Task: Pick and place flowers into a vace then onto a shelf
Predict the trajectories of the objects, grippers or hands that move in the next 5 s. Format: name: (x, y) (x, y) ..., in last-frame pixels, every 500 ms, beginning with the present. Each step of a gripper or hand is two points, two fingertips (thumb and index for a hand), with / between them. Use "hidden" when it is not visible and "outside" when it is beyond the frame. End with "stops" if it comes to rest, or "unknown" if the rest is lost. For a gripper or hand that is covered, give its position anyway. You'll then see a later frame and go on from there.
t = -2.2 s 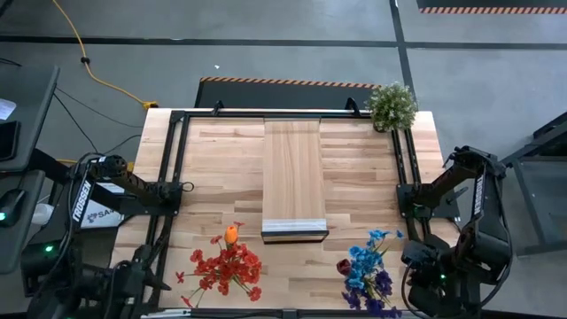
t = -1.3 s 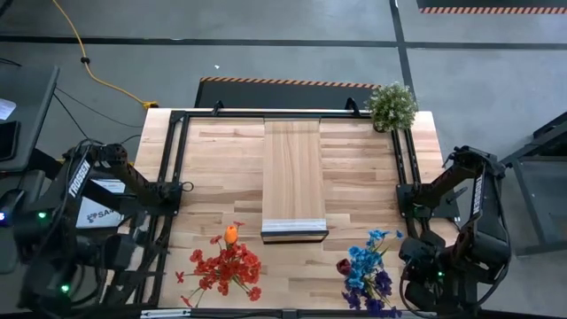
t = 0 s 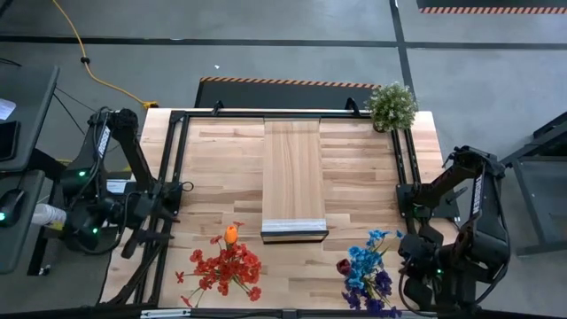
robot's left gripper: (179, 223)/(173, 240) (184, 226)/(178, 241) (186, 223)/(179, 237) stops
robot's right gripper: (401, 269)/(402, 263) (399, 261)/(401, 255) (395, 256)/(397, 250) (399, 258)/(401, 253) (405, 249)/(405, 248) (408, 233)/(408, 233) (407, 217)/(407, 217) (400, 212)/(400, 212) (392, 220)/(392, 220) stops

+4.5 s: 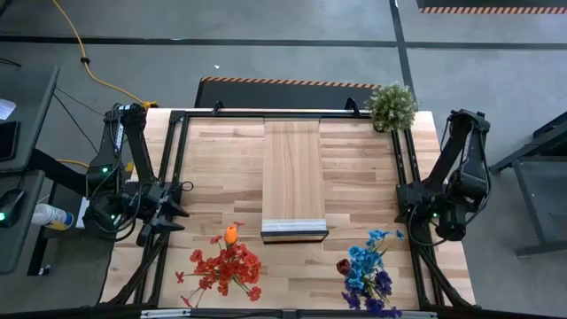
robot's right gripper: (395, 221)/(395, 220) (395, 219)/(395, 219) (403, 226)/(403, 225) (396, 222)/(396, 222) (394, 229)/(394, 229) (393, 226)/(393, 226) (392, 228)/(392, 228) (393, 229)/(393, 229) (392, 232)/(392, 232) (394, 244)/(394, 244) (395, 252)/(395, 252)

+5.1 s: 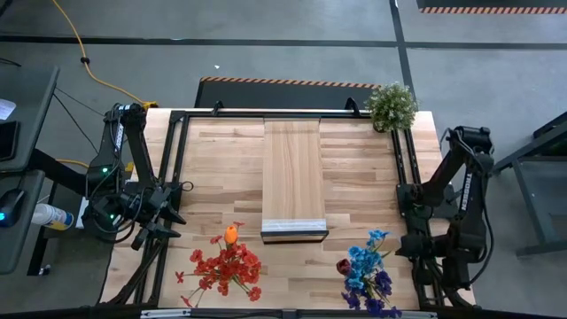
robot's right gripper: (395, 253)/(395, 253) (392, 251)/(392, 251) (390, 248)/(390, 248) (394, 233)/(394, 233) (389, 237)/(389, 237) (387, 250)/(387, 250) (381, 250)/(381, 250) (380, 256)/(380, 256) (372, 253)/(372, 253) (368, 255)/(368, 255) (367, 254)/(367, 254)

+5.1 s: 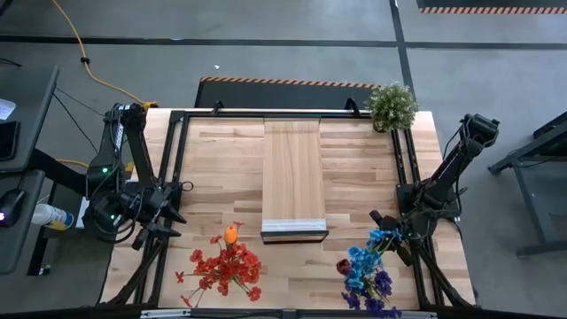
robot's right gripper: (367, 253)/(367, 253) (368, 254)/(368, 254) (363, 247)/(362, 246) (361, 244)/(360, 242) (364, 250)/(358, 236) (367, 255)/(359, 239) (366, 255)/(359, 240) (365, 259)/(357, 242) (367, 267)/(357, 249) (368, 269)/(357, 251) (366, 273)/(354, 255)

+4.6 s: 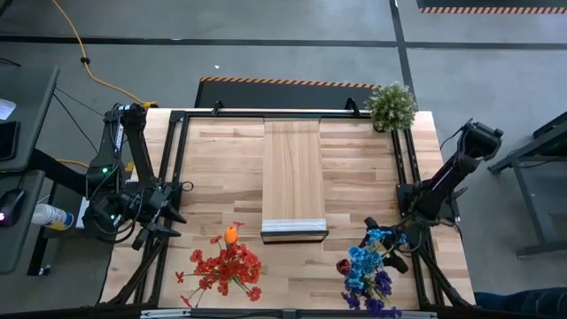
blue and purple flower bouquet: (369, 276) (366, 276) (364, 276) (363, 276) (362, 276) (362, 276) (362, 276) (360, 275) (359, 274) stops
robot's right gripper: (368, 270)/(357, 252) (365, 275)/(353, 257) (360, 277)/(349, 259) (359, 277)/(349, 258) (358, 276)/(348, 257) (362, 282)/(349, 258) (361, 282)/(348, 258) (360, 282)/(347, 257) (355, 284)/(343, 259) stops

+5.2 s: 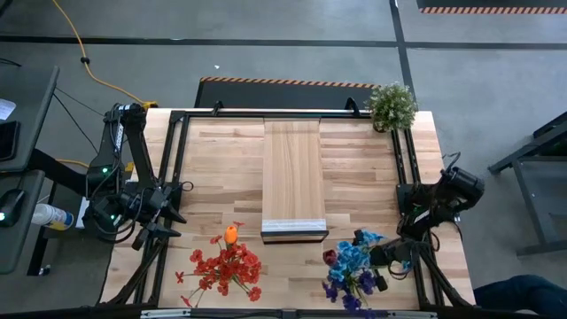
blue and purple flower bouquet: (353, 270) (353, 270) (351, 269) (348, 267) (347, 265) (346, 265) (346, 263) (344, 261) stops
human hand: outside outside outside outside outside outside outside outside outside (531, 84)/(525, 97) (511, 18)/(506, 31)
robot's right gripper: (349, 284)/(339, 258) (346, 287)/(338, 260) (344, 286)/(335, 260) (340, 284)/(332, 257) (338, 282)/(331, 256) (339, 282)/(331, 256) (337, 280)/(330, 255) (336, 278)/(330, 256) stops

